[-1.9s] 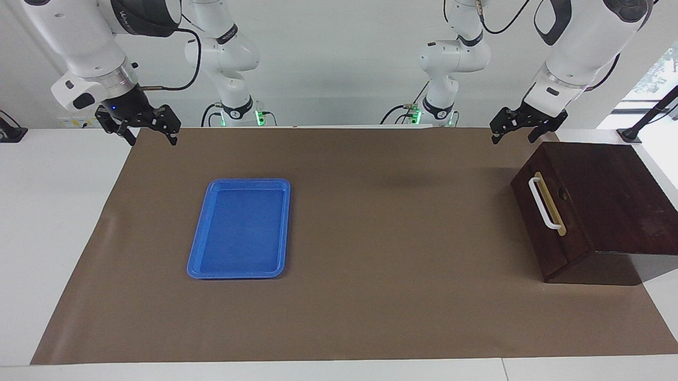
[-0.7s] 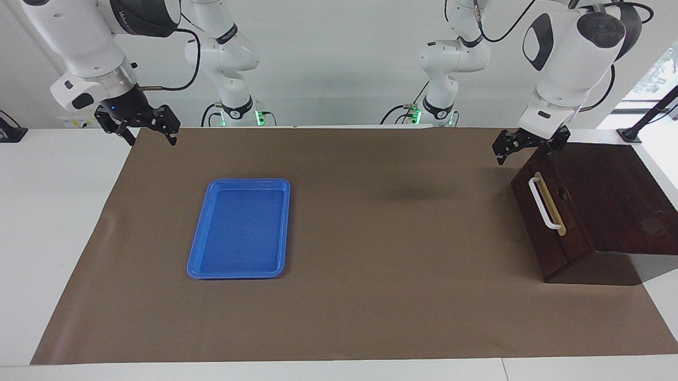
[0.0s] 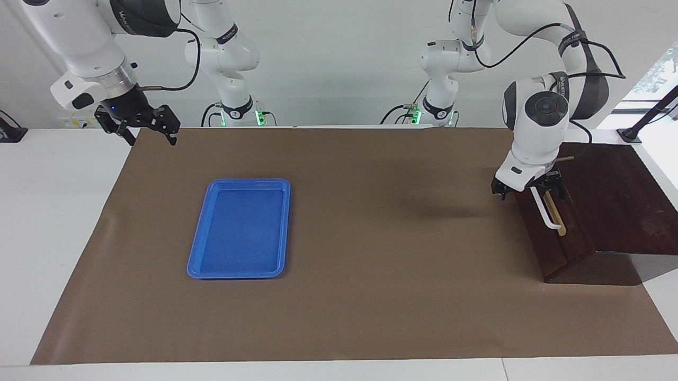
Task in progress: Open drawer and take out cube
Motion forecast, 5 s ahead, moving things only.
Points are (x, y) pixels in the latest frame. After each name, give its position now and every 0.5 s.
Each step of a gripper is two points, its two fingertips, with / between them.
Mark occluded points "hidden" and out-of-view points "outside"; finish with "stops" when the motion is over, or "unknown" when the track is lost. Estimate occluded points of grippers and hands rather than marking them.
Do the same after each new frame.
wooden drawer with white handle: (578, 207) (578, 207) (578, 207) (578, 207) (575, 207) (571, 207) (551, 207) (546, 207) stops
yellow cube: hidden hidden hidden hidden hidden (559, 198) (538, 197) (532, 197) stops
robot's left gripper: (505, 200)/(541, 197) (513, 205)/(549, 201) (512, 208)/(547, 205) (512, 210)/(546, 207) (508, 210)/(542, 208) (491, 211)/(526, 210) (473, 208)/(507, 210) (468, 208)/(502, 210) (466, 207)/(499, 209) (468, 204)/(502, 206) (472, 192)/(508, 191)
robot's right gripper: (134, 142)/(172, 142) (134, 142)/(172, 142) (133, 142)/(171, 143) (134, 140)/(169, 145) (132, 140)/(167, 146) (131, 139)/(165, 146) (134, 141)/(168, 147) (149, 147)/(179, 155) stops

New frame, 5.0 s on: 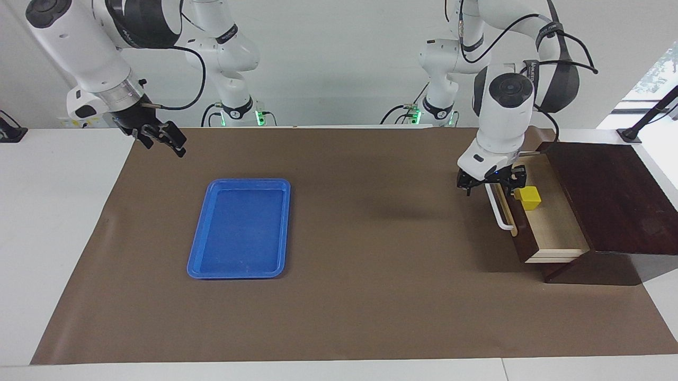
robot's left gripper: (472, 192)/(508, 191) (512, 183)/(544, 173) (533, 189)/(547, 167) (549, 192)/(550, 167) (551, 203)/(547, 176) (546, 211)/(538, 184) (543, 211)/(534, 184) (541, 211)/(532, 185) (539, 211)/(531, 186) (537, 209)/(530, 189) (535, 207)/(530, 192)
robot's right gripper: (151, 146)/(181, 154) (151, 146)/(182, 154) (156, 146)/(186, 155) (179, 147)/(204, 159) (204, 154)/(226, 170) (216, 154)/(234, 171) (219, 153)/(236, 171) (222, 154)/(238, 172) (226, 156)/(241, 175) (241, 161)/(252, 182) (257, 169)/(265, 192)

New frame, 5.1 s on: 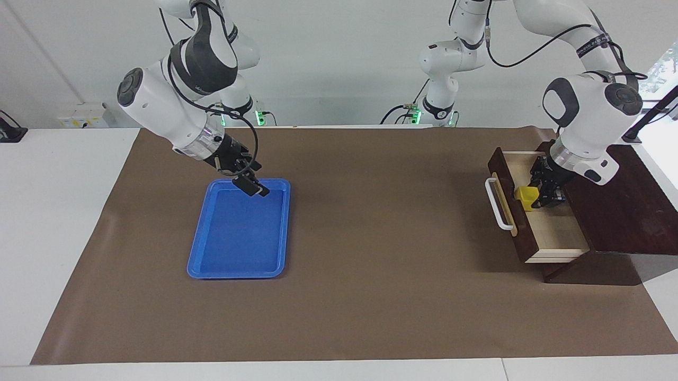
yellow cube: (529, 197) (532, 187) (485, 190) (447, 188) (412, 185) (407, 184) (406, 184) (402, 184) stops
robot's left gripper: (536, 207)/(531, 191) (548, 195)/(542, 179) (484, 199)/(477, 182) (440, 191)/(434, 175) (418, 192)/(413, 175) (417, 192)/(412, 176) (416, 193)/(411, 176) (412, 192)/(408, 176) stops
robot's right gripper: (260, 170)/(267, 193) (276, 176)/(282, 200) (276, 176)/(281, 200) (302, 176)/(305, 202) (331, 170)/(335, 196) (356, 174)/(359, 201) (382, 173)/(388, 199) (386, 172)/(392, 199) (384, 175)/(390, 202) (387, 176)/(392, 203) (392, 173)/(397, 200)

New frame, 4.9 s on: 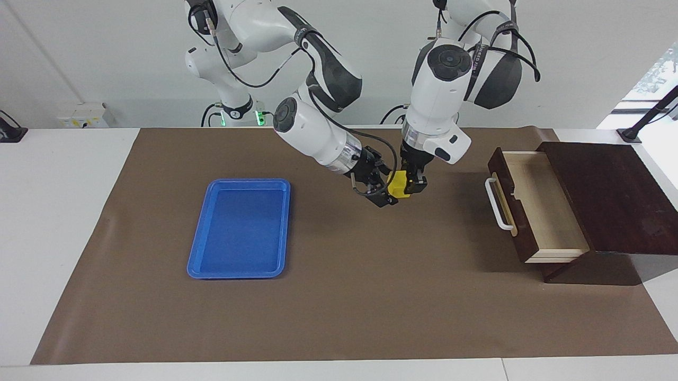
yellow cube: (398, 184) (398, 184) (398, 184) (397, 184) (397, 184) (397, 184) (397, 185) (395, 188) (371, 202) (308, 227) (269, 239)
robot's left gripper: (409, 193)/(404, 176) (408, 193)/(404, 176) (408, 193)/(404, 176) (407, 193)/(403, 176) (406, 193)/(403, 177) (406, 193)/(402, 177) (407, 196)/(402, 173) (410, 197)/(402, 169) (445, 211)/(437, 182) (472, 210)/(467, 182) (501, 213)/(496, 186)
robot's right gripper: (390, 175)/(395, 202) (392, 173)/(398, 200) (394, 175)/(399, 199) (395, 182)/(398, 198) (394, 182)/(397, 198) (394, 182)/(397, 199) (394, 183)/(397, 199) (390, 186)/(393, 203) (358, 205)/(357, 223) (308, 224)/(306, 243) (265, 237)/(261, 255)

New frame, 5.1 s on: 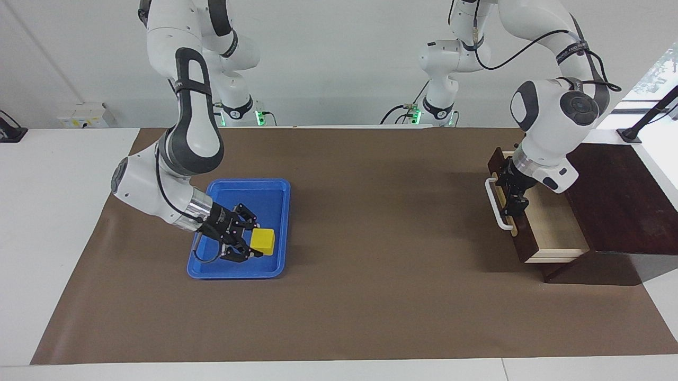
wooden drawer with white handle: (542, 207) (563, 207) (577, 207) stops
robot's left gripper: (507, 214)/(502, 187) (528, 214)/(523, 187) (554, 211)/(549, 186) (553, 211)/(550, 185) (532, 199)/(541, 176) (516, 186)/(542, 172) (498, 181)/(526, 171) (502, 160)/(536, 157) stops
robot's right gripper: (263, 238)/(260, 256) (256, 241)/(254, 257) (261, 238)/(260, 254) (262, 237)/(261, 252) (265, 237)/(264, 252) (264, 232)/(263, 254) (265, 228)/(263, 253) (267, 211)/(265, 238) (230, 180)/(235, 205) (168, 161)/(199, 168) (131, 141)/(172, 138)

